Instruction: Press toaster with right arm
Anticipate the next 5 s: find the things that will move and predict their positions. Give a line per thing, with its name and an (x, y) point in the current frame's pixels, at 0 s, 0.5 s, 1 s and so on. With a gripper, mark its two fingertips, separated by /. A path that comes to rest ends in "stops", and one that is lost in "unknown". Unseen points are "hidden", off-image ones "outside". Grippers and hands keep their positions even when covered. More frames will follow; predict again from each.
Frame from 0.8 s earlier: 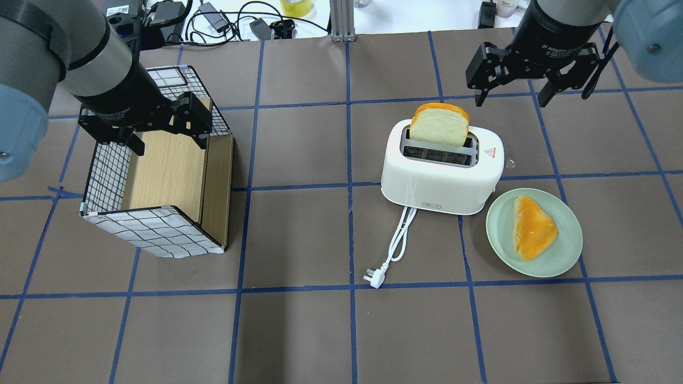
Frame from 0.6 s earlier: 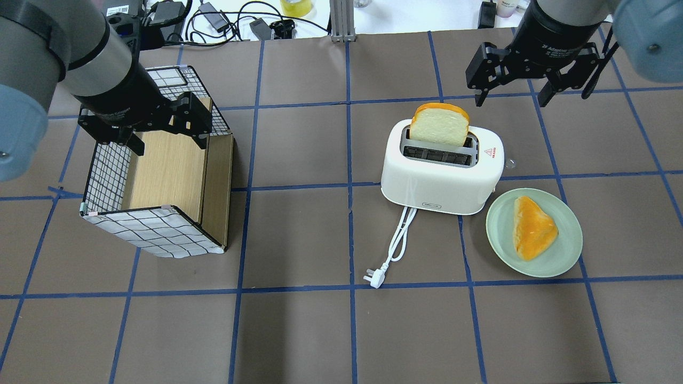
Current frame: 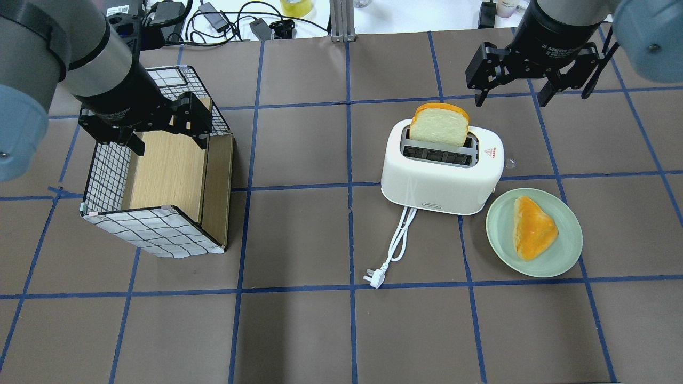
robot's right gripper: (480, 101)/(538, 102) (482, 98)/(540, 98) (531, 88)/(584, 83) (558, 96)/(569, 95) (540, 128)/(540, 128) (534, 151)/(534, 151) (518, 150)/(518, 150) (517, 154)/(517, 154) (513, 158)/(514, 158) (511, 160)/(511, 160) (508, 166)/(508, 166)

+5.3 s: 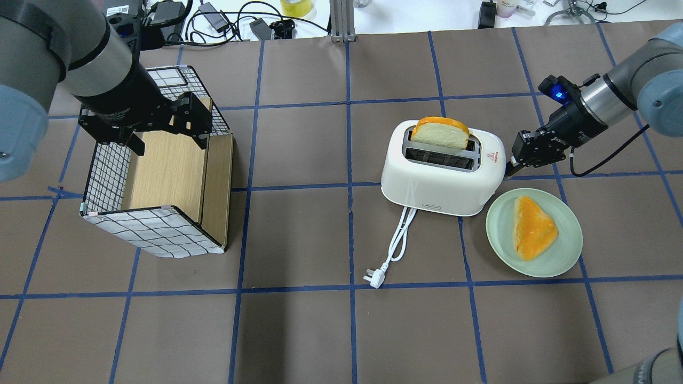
robot's right gripper: (506, 171)/(506, 171) (504, 176)/(504, 176) (503, 180)/(503, 180) (518, 156)/(518, 156) (548, 136)/(549, 136) (591, 112)/(618, 117) (575, 88)/(635, 102) (514, 89)/(575, 102) (482, 96)/(540, 102) stops

